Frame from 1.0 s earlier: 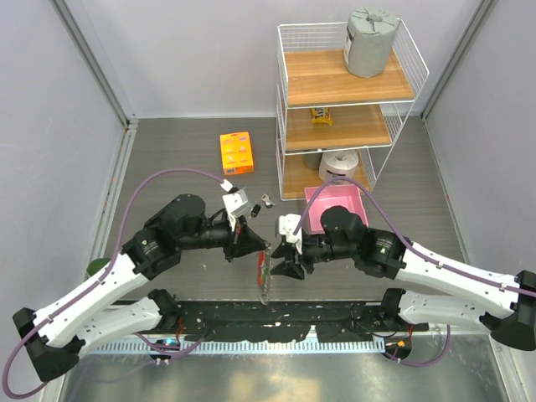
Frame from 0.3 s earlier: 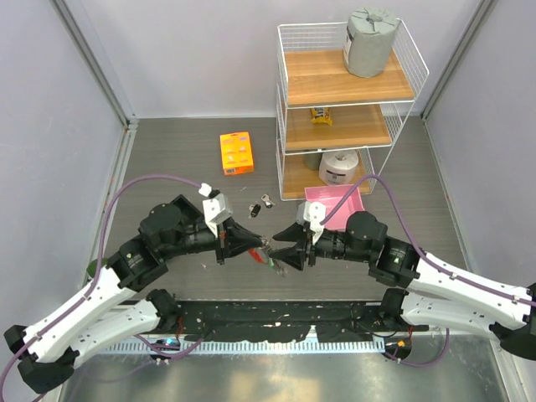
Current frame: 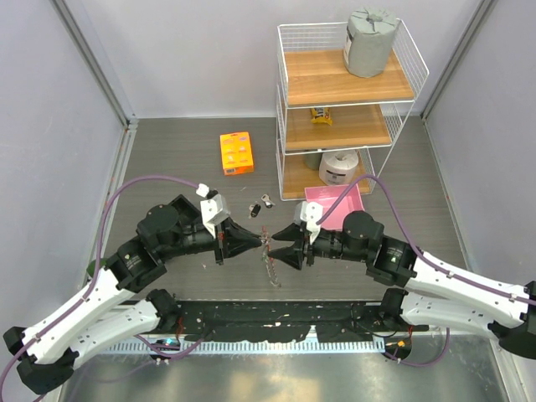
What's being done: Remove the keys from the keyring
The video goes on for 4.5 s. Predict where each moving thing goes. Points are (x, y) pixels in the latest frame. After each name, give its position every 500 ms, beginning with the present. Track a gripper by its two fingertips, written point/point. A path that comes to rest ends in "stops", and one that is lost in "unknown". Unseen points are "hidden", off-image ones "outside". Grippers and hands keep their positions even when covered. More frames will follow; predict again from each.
large keyring with red handle: (269, 257) (270, 258) (266, 257) (276, 257) (288, 260) (283, 263) (271, 261) stops
key with yellow tag: hidden hidden hidden (262, 225) (242, 225) (230, 225) stops
key with black and white tag: hidden hidden hidden hidden (245, 223) (252, 221) (258, 220) stops
robot's left gripper: (261, 240)/(261, 240) (261, 241)/(261, 241) (261, 241)/(261, 241) (261, 233)/(261, 233) (250, 220)/(250, 220) (234, 201)/(257, 206) (203, 202)/(229, 205) (165, 218)/(194, 211) (137, 223)/(168, 216) (135, 223)/(167, 216)
robot's right gripper: (269, 252)/(272, 236) (266, 250)/(270, 234) (267, 245)/(267, 245) (269, 251)/(270, 250) (286, 247)/(286, 247) (287, 247)/(287, 247) (267, 239)/(271, 237) (285, 204)/(308, 197) (382, 191)/(414, 195) (400, 206)/(433, 213)

